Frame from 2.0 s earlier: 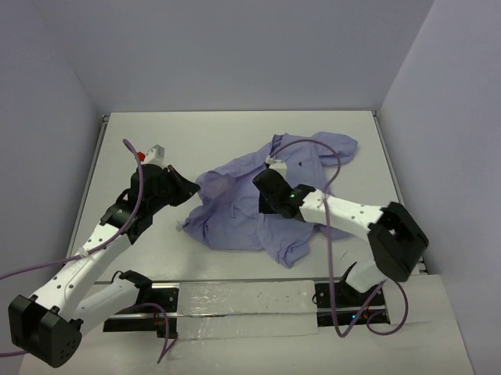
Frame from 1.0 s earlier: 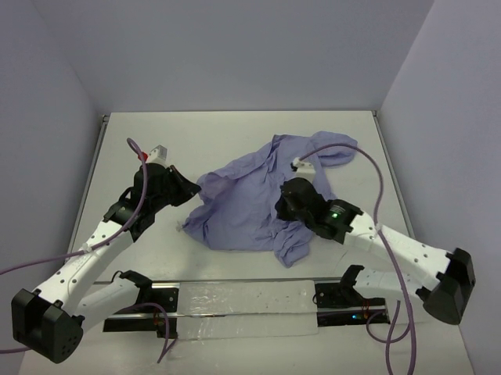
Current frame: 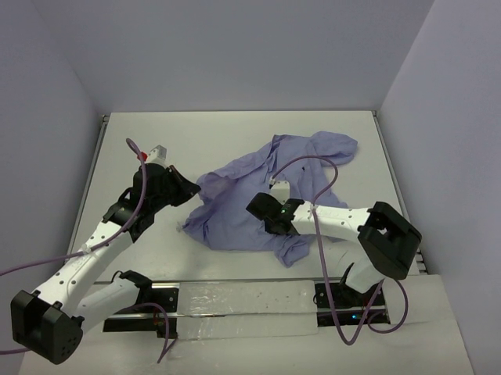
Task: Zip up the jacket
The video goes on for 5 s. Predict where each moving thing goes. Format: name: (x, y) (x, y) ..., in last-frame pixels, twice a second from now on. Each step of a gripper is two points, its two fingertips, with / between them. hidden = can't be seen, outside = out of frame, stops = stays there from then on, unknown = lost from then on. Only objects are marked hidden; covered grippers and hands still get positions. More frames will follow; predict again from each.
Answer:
robot's left gripper: (199, 187)/(199, 187) (198, 186)/(198, 186) (198, 185)/(198, 185) (199, 185)/(199, 185) (199, 185)/(199, 185) (199, 186)/(199, 186) (198, 184)/(198, 184) (201, 183)/(201, 183) (209, 183)/(209, 183) (205, 187)/(205, 187) (207, 188)/(207, 188)
robot's right gripper: (275, 225)/(277, 225) (259, 214)/(259, 214) (266, 245)/(272, 244) (246, 240)/(260, 235) (253, 244)/(261, 241) (252, 239)/(252, 239) (252, 216)/(252, 216) (248, 217)/(248, 217) (250, 204)/(250, 204) (240, 209)/(240, 209) (234, 204)/(234, 204)

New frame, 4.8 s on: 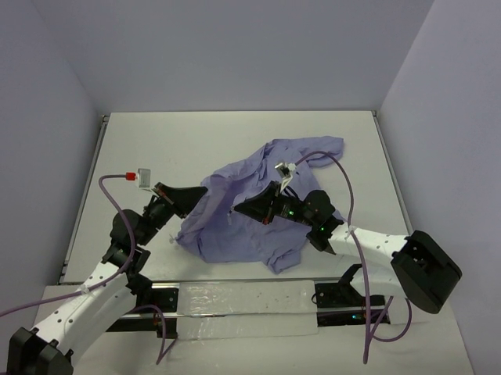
robot's left gripper: (205, 186)/(205, 186) (214, 192)/(214, 192) stops
robot's right gripper: (235, 206)/(235, 206) (230, 200)/(230, 200) (227, 201)/(227, 201) stops

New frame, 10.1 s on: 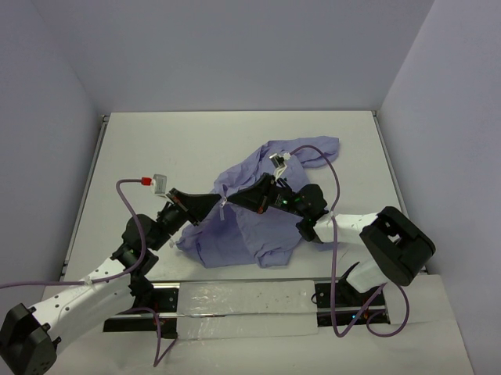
robot's left gripper: (219, 194)/(219, 194) (220, 194)/(220, 194) (219, 194)/(219, 194) (220, 193)/(220, 193) (220, 193)/(220, 193) (221, 194)/(221, 194) (221, 195)/(221, 195) (225, 197)/(225, 197) (226, 198)/(226, 198) (230, 210)/(230, 210) (230, 236)/(230, 236)
robot's right gripper: (228, 196)/(228, 196) (228, 194)/(228, 194) (227, 192)/(227, 192) (227, 191)/(227, 191) (227, 189)/(227, 189) (227, 187)/(227, 187) (227, 187)/(227, 187) (228, 187)/(228, 187) (229, 187)/(229, 187) (235, 188)/(239, 181) (255, 195)/(274, 187)

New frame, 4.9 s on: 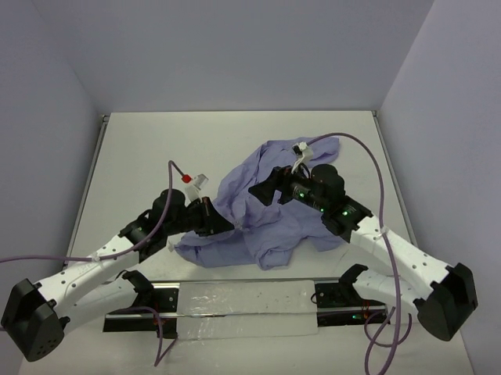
robot's left gripper: (233, 226)/(233, 226) (227, 240)/(227, 240) (227, 239)/(227, 239) (227, 239)/(227, 239) (227, 239)/(227, 239) (226, 237)/(226, 237) (225, 237)/(225, 237) (225, 235)/(225, 235) (226, 238)/(226, 238) (225, 241)/(225, 241) (221, 248)/(221, 248)
robot's right gripper: (249, 189)/(266, 183) (245, 242)/(260, 230) (229, 261)/(244, 246) (223, 255)/(232, 246) (225, 251)/(229, 248) (228, 248)/(228, 248) (231, 245)/(231, 245) (229, 242)/(229, 242) (230, 235)/(230, 235) (228, 228)/(228, 228) (244, 185)/(244, 185)

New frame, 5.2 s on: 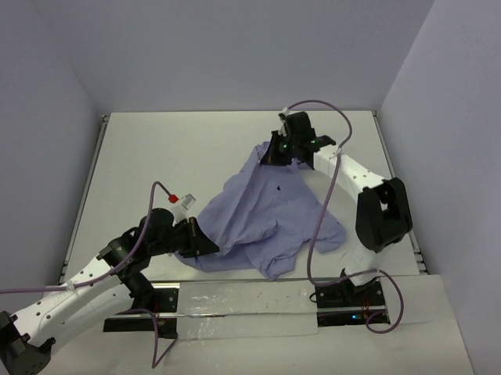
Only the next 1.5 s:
lavender jacket: (269, 214) (280, 202) (258, 170) (255, 160)
robot's left gripper: (218, 248)/(218, 248) (209, 216)/(209, 216) (150, 114)/(150, 114) (130, 131)/(156, 118)
robot's right gripper: (262, 162)/(262, 162) (315, 132)/(315, 132) (327, 117)/(327, 117) (329, 131)/(349, 143)

